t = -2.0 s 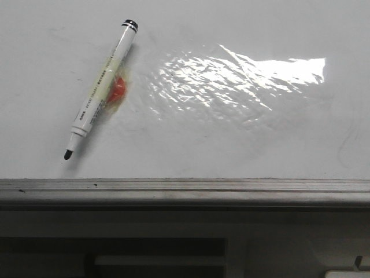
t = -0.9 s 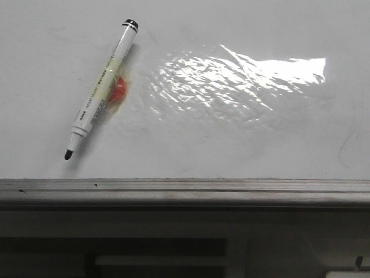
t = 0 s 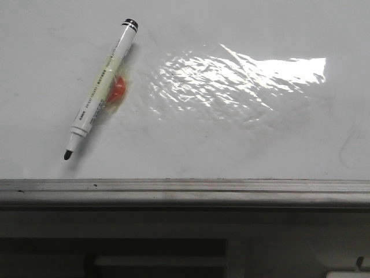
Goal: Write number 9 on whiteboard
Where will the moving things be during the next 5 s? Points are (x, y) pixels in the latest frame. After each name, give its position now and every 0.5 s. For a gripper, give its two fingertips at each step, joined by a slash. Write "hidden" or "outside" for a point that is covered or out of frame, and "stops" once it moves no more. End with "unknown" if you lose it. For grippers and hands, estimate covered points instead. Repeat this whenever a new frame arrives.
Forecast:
white marker with taped red magnet: (102, 89) (102, 89) (102, 89) (102, 89) (102, 89) (102, 89) (102, 89) (114, 88) (163, 69) (195, 57) (197, 57)
left gripper: outside outside outside outside outside (87, 100)/(80, 93) (99, 118)/(87, 109) (109, 130)/(94, 118) (135, 123)/(121, 101) (154, 120)/(141, 92) (156, 123)/(143, 93)
right gripper: outside outside outside outside outside outside outside outside (345, 28)/(369, 26) (270, 31)/(301, 31) (208, 38)/(235, 40)

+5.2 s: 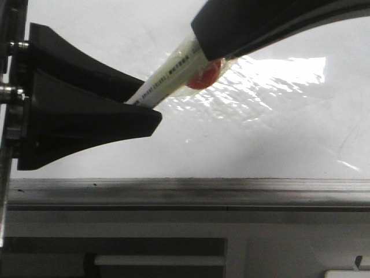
white marker with taped red magnet: (197, 57) (201, 41) (229, 1) (253, 6) (245, 22) (238, 38) (217, 42) (190, 31) (184, 30) (148, 52) (99, 85)
left gripper: (156, 124)/(142, 94) (120, 72)/(106, 44) outside outside outside outside (100, 55)/(80, 28) (162, 105)/(136, 73) (162, 100)/(137, 76) (139, 109)/(112, 91) (108, 128)/(82, 114)
right gripper: (201, 42)/(223, 44) (203, 32)/(224, 35) outside outside outside outside (228, 15)/(250, 24) (204, 2)/(227, 15) (200, 0)/(228, 13) (195, 0)/(231, 14) (194, 0)/(231, 13)

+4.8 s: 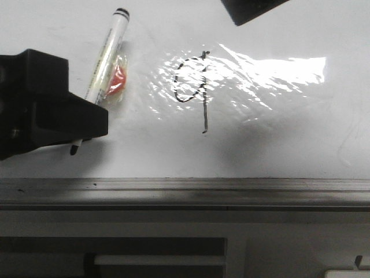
white marker with taped red magnet: (101, 81) (97, 90) stops
left gripper: (106, 123)/(78, 110) (111, 132)/(87, 118) (117, 122)/(87, 108) (83, 66)/(50, 54) (25, 10)/(3, 0) outside outside outside outside outside outside

